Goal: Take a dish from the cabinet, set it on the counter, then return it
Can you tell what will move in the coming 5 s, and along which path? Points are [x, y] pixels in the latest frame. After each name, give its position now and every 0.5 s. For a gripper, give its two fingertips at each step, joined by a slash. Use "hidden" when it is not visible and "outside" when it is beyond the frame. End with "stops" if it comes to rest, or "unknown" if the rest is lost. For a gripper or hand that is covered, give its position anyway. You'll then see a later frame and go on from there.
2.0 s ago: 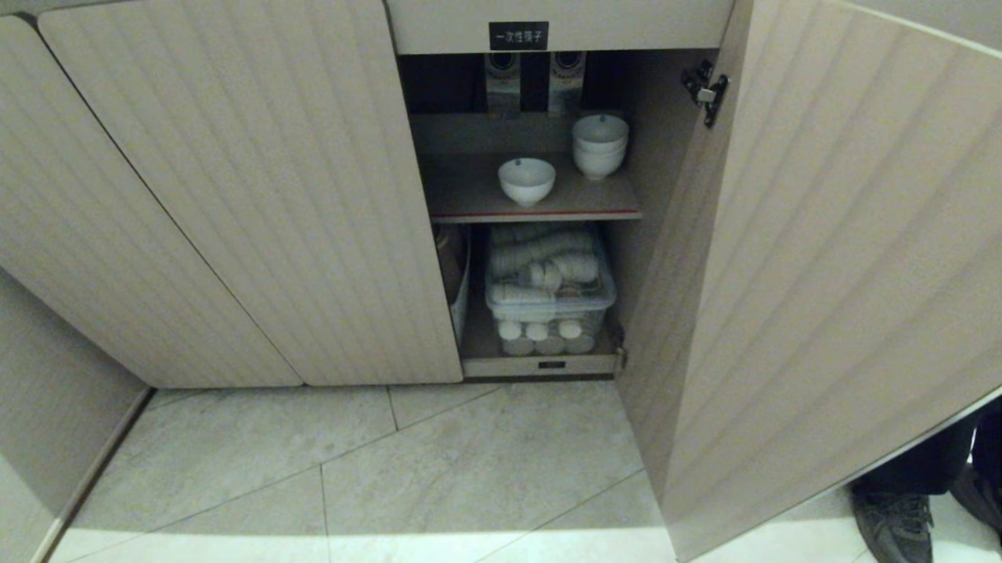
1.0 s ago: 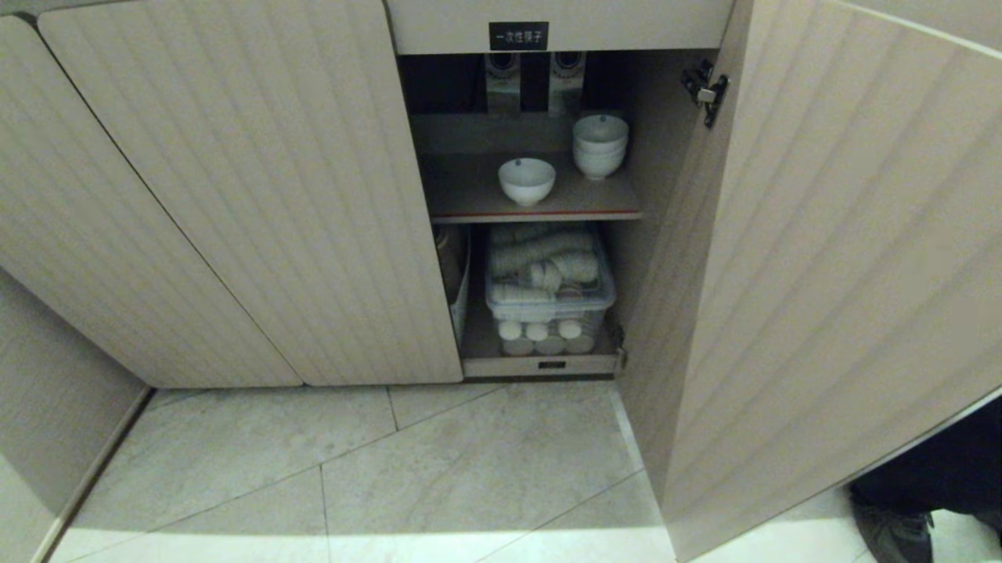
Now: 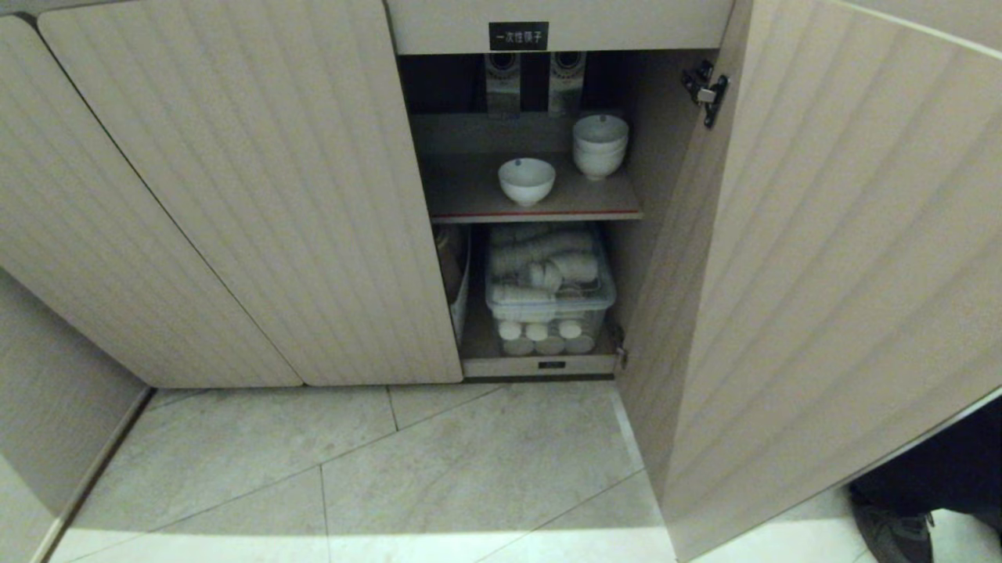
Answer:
white bowl: [526, 180] [527, 179] [527, 179] [551, 178] [598, 178] [642, 180] [647, 178] [647, 178] [647, 178] [649, 182] [661, 203]

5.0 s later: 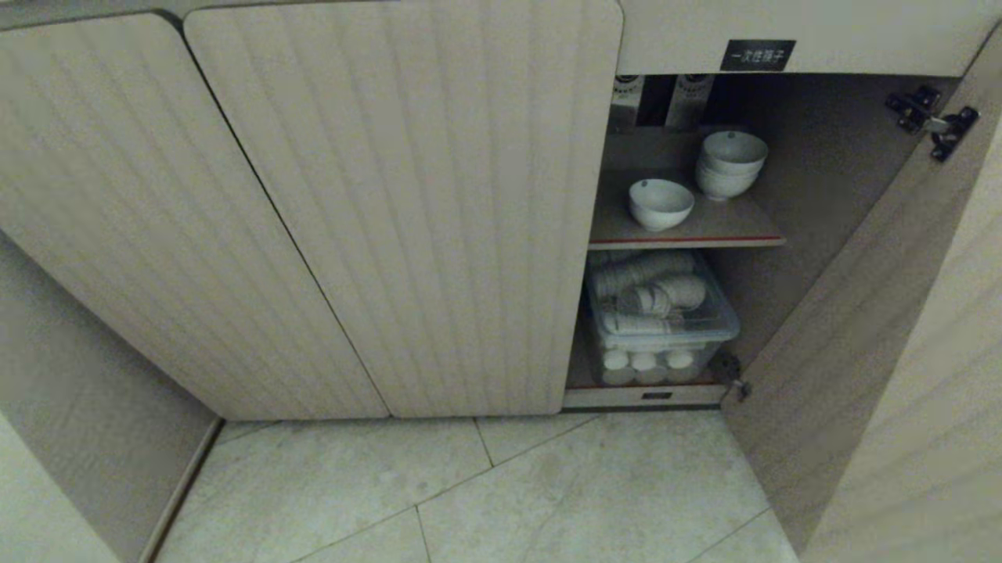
white bowl: [661, 203] [681, 238] [700, 271] [708, 285] stops
robot's right gripper: outside outside outside outside outside outside outside outside outside [991, 538]/[994, 537] [915, 495]/[917, 494]

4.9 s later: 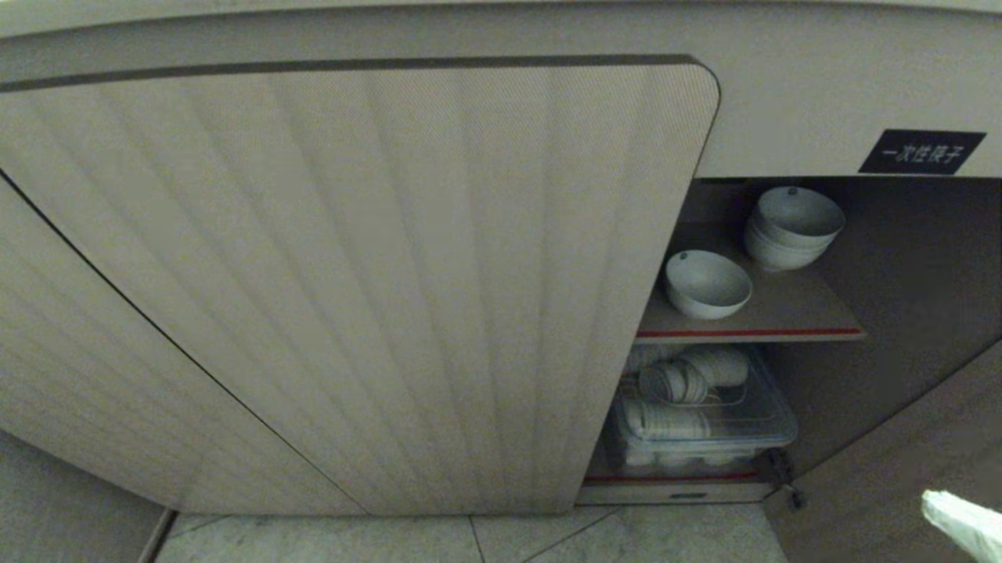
robot's right gripper: [926, 500]/[928, 498] [851, 469]/[853, 468] [788, 414]/[790, 414] [760, 372]/[762, 372] [760, 347]/[762, 347] [763, 339]/[765, 339] [773, 324]/[775, 325] [774, 320]/[777, 321] [773, 309]/[776, 310] [772, 302]/[775, 302] [769, 291]/[772, 291]

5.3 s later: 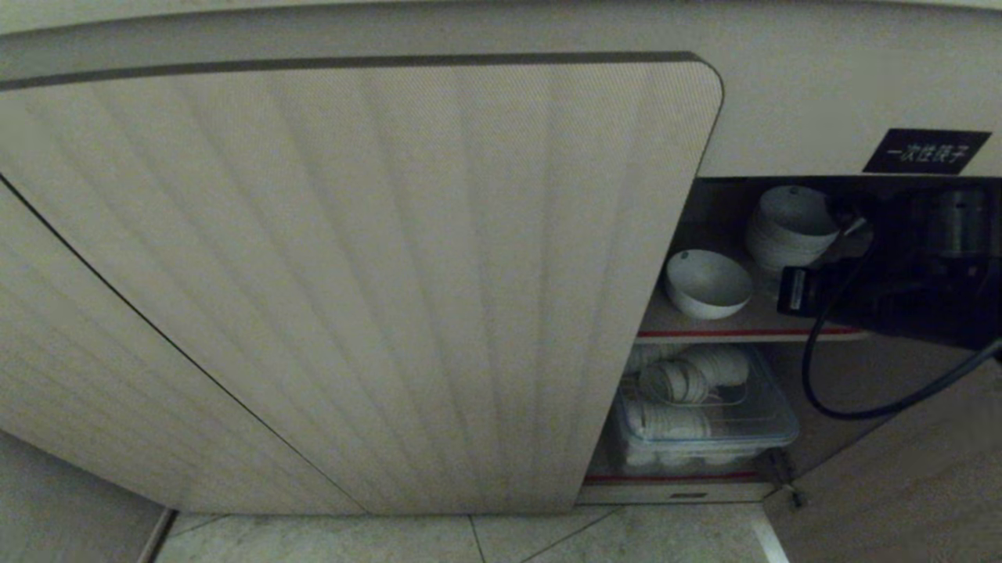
robot's right gripper: [766, 286]/[768, 287] [761, 281]/[763, 281] [756, 275]/[758, 275] [756, 276]/[758, 276] [740, 269]/[774, 273] [729, 267]/[783, 272] [723, 268]/[783, 277] [716, 280]/[779, 290] [710, 278]/[772, 288] [704, 272]/[766, 282] [701, 278]/[763, 287]

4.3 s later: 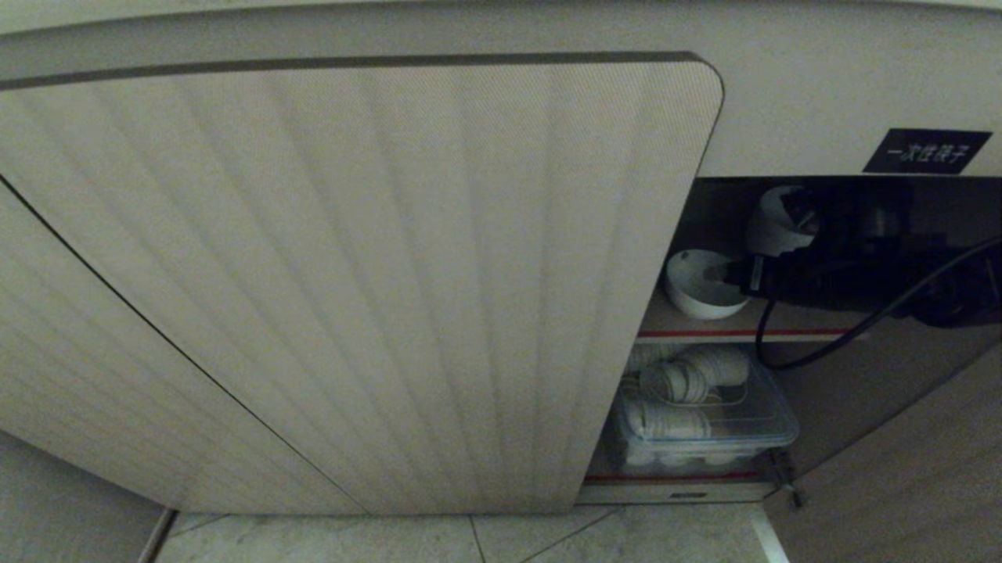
white bowl: [708, 285] [708, 285] [708, 285] [708, 285] [708, 285] [706, 283] [702, 280] stops
robot's right gripper: [706, 274]/[768, 284] [702, 275]/[763, 285] [703, 281]/[766, 291] [697, 278]/[759, 287] [693, 274]/[754, 282] [691, 275]/[752, 284] [685, 273]/[745, 281] [682, 272]/[741, 280] [703, 275]/[720, 277] [709, 273]/[716, 274] [713, 279]/[720, 279]

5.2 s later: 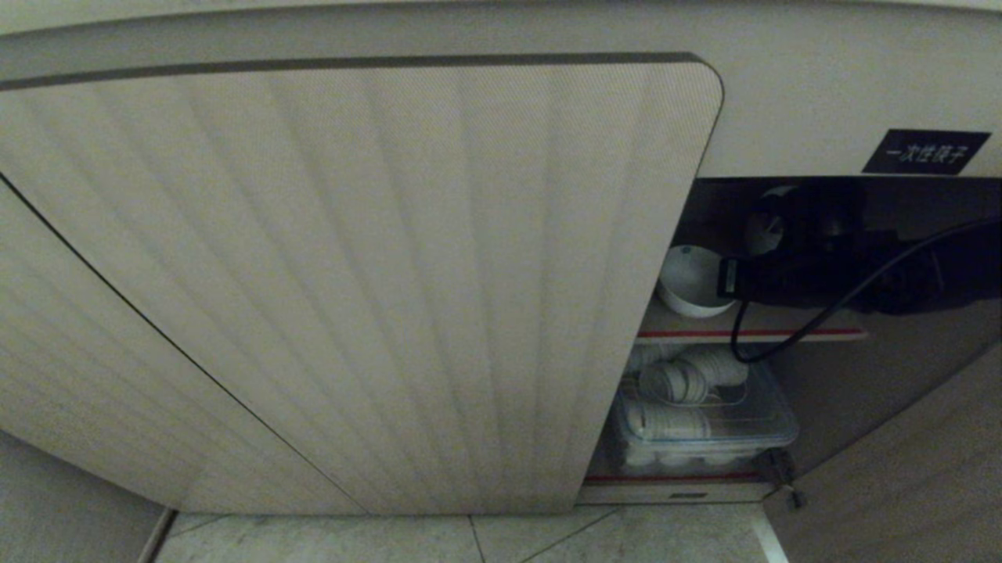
white bowl: [698, 281] [704, 291] [713, 301] [719, 312] [725, 317] [730, 320] [736, 324] [751, 352] [767, 396] [786, 455] [814, 522]
robot's right gripper: [717, 285]/[725, 286] [727, 291]/[734, 292] [737, 301]/[744, 302] [745, 312]/[752, 313] [747, 309]/[754, 309] [752, 305]/[758, 306] [762, 320]/[769, 321] [778, 347]/[785, 348] [790, 386]/[797, 386] [811, 438]/[819, 438] [835, 507]/[843, 506]

